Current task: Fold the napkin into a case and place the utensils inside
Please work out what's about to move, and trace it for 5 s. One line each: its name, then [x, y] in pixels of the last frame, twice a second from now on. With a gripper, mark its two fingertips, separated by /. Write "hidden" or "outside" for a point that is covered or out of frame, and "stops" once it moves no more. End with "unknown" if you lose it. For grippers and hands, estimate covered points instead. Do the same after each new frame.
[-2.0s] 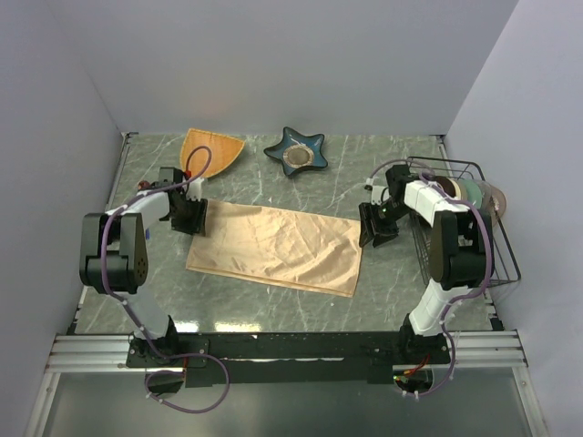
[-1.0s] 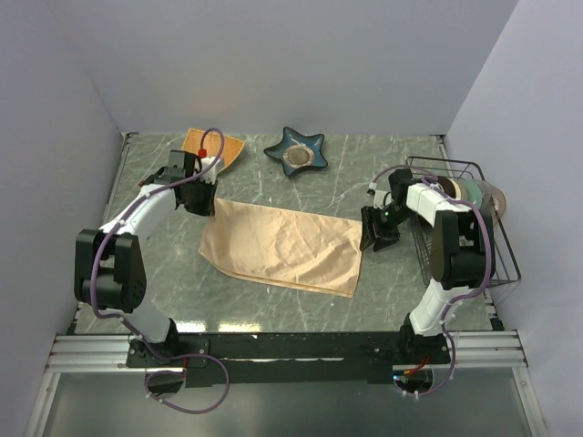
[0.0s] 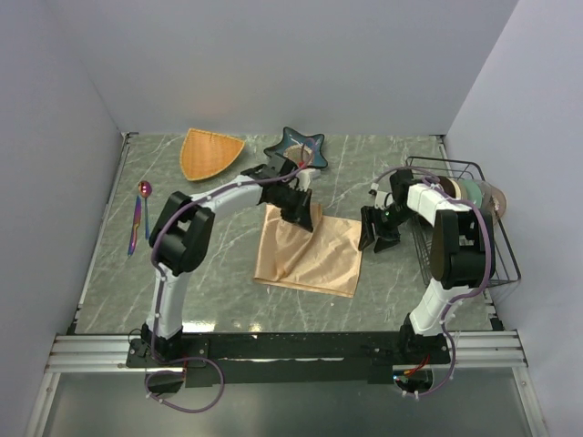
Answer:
peach cloth napkin: [307, 252] [312, 253] [317, 253] [318, 252] [303, 250] [293, 251] stops
robot's left gripper: [313, 230]/[313, 230] [342, 238]/[345, 238] [285, 221]/[293, 231] [272, 288]/[273, 297] [252, 246]/[256, 250] [233, 213]/[244, 226] [266, 237]/[275, 249] [269, 244]/[276, 252] [256, 263]/[257, 266] [250, 255]/[252, 271] [270, 263]/[271, 281]
robot's right gripper: [360, 249]/[374, 250] [358, 241]/[375, 248] [364, 215]/[379, 218] [344, 214]/[359, 214] [337, 249]/[352, 249] [331, 255]/[344, 257] [333, 260]/[339, 262] [335, 267]/[337, 267] [336, 267]/[336, 267] [335, 270]/[337, 271] [334, 271]/[339, 272]

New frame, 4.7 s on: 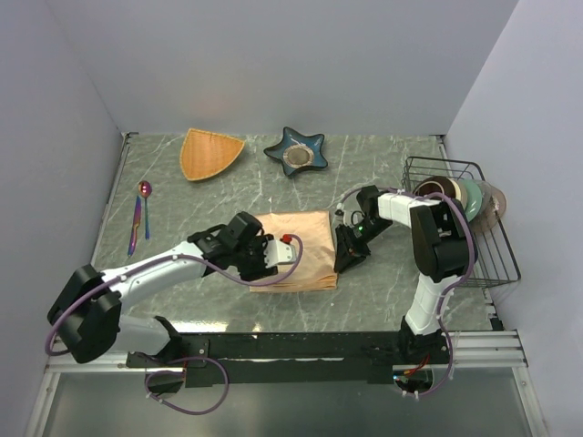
peach cloth napkin: [291, 251] [291, 251] [291, 251] [291, 252] [290, 252] [290, 253] [290, 253] [284, 255] [277, 258] stops
robot's left gripper: [261, 258]/[264, 275] [269, 269]/[270, 285] [266, 277]/[266, 280] [264, 281]/[264, 283] [255, 276]/[254, 297] [243, 268]/[244, 287] [232, 205]/[244, 220] [256, 206]/[262, 210] [215, 212]/[227, 215] [249, 230]/[254, 229] [243, 256]/[246, 251]
robot's right gripper: [335, 270]/[339, 271] [332, 274]/[336, 274] [334, 275]/[334, 275] [333, 275]/[333, 275] [329, 278]/[340, 279] [335, 251]/[347, 252] [324, 228]/[337, 230] [314, 226]/[320, 227] [281, 221]/[291, 217] [290, 218]/[303, 217] [299, 259]/[308, 264]

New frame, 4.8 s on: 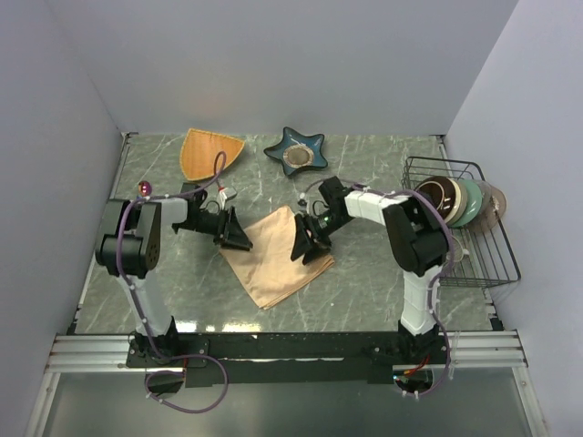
robot's left gripper: [249, 248]/[252, 244] [239, 256]/[242, 249] [232, 197]/[246, 209] [246, 170]/[262, 175] [266, 209]/[276, 197] [278, 221]/[289, 209] [265, 224]/[275, 210] [242, 226]/[252, 214] [246, 241]/[257, 231] [239, 247]/[252, 241] [247, 261]/[249, 275]
robot's right gripper: [292, 258]/[302, 262] [305, 259]/[313, 264] [297, 192]/[313, 187] [291, 162]/[304, 168] [276, 190]/[287, 203] [278, 203]/[289, 217] [278, 206]/[290, 218] [279, 208]/[293, 219] [287, 245]/[301, 255] [301, 254]/[313, 266] [305, 240]/[316, 242]

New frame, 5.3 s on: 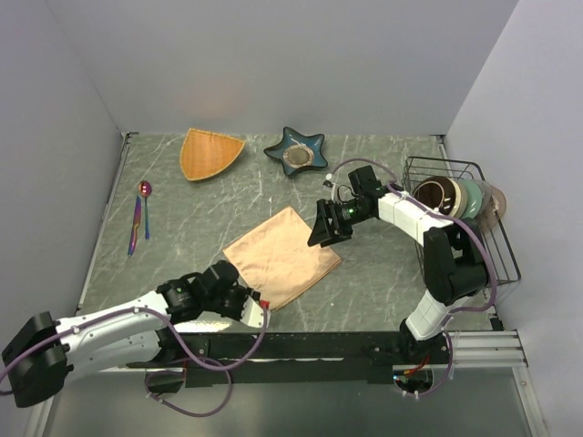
robot's left gripper: [255, 299]/[253, 308] [263, 296]/[260, 305] [262, 301]/[262, 301] [266, 294]/[266, 294] [270, 280]/[267, 296] [264, 291]/[261, 301] [263, 294]/[263, 294] [277, 262]/[277, 264] [283, 229]/[283, 230] [274, 222]/[275, 223] [276, 217]/[278, 220]
robot's right gripper: [308, 244]/[320, 244] [310, 245]/[322, 246] [311, 246]/[324, 247] [311, 245]/[324, 247] [312, 245]/[325, 247] [312, 245]/[326, 247] [312, 245]/[326, 248] [315, 242]/[329, 245] [323, 239]/[335, 242] stops

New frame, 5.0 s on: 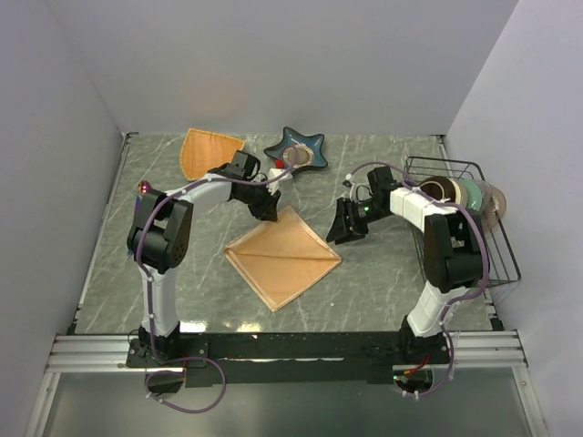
robot's left gripper: [276, 217]/[278, 220] [261, 208]/[267, 215] [250, 233]/[259, 240] [247, 237]/[252, 240] [250, 237]/[251, 237] [240, 216]/[251, 222] [257, 249]/[265, 247] [260, 255]/[267, 248] [257, 257]/[261, 248] [264, 256]/[268, 254] [270, 249]/[273, 248]
robot's right gripper: [327, 239]/[335, 242] [327, 238]/[334, 239] [320, 245]/[326, 245] [325, 250]/[327, 250] [327, 250]/[329, 250] [316, 239]/[332, 237] [284, 249]/[296, 252] [284, 247]/[294, 258] [295, 247]/[303, 258] [300, 245]/[308, 251] [304, 248]/[309, 250]

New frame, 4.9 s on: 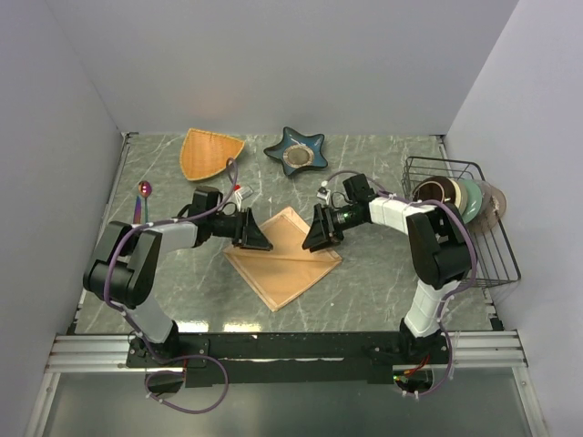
robot's left gripper: [270, 249]/[273, 247] [269, 220]/[274, 221] [262, 215]/[267, 217] [242, 206]/[248, 206] [242, 208]/[248, 209] [240, 208]/[246, 208] [239, 215]/[245, 215] [239, 221]/[245, 221] stops
robot's right gripper: [302, 247]/[309, 250] [307, 245]/[311, 246] [295, 209]/[300, 209] [277, 216]/[289, 215] [278, 216]/[287, 215] [279, 217]/[285, 215] [284, 216]/[284, 216] [284, 215]/[284, 215] [281, 208]/[286, 206] [280, 217]/[285, 214] [281, 216]/[281, 216]

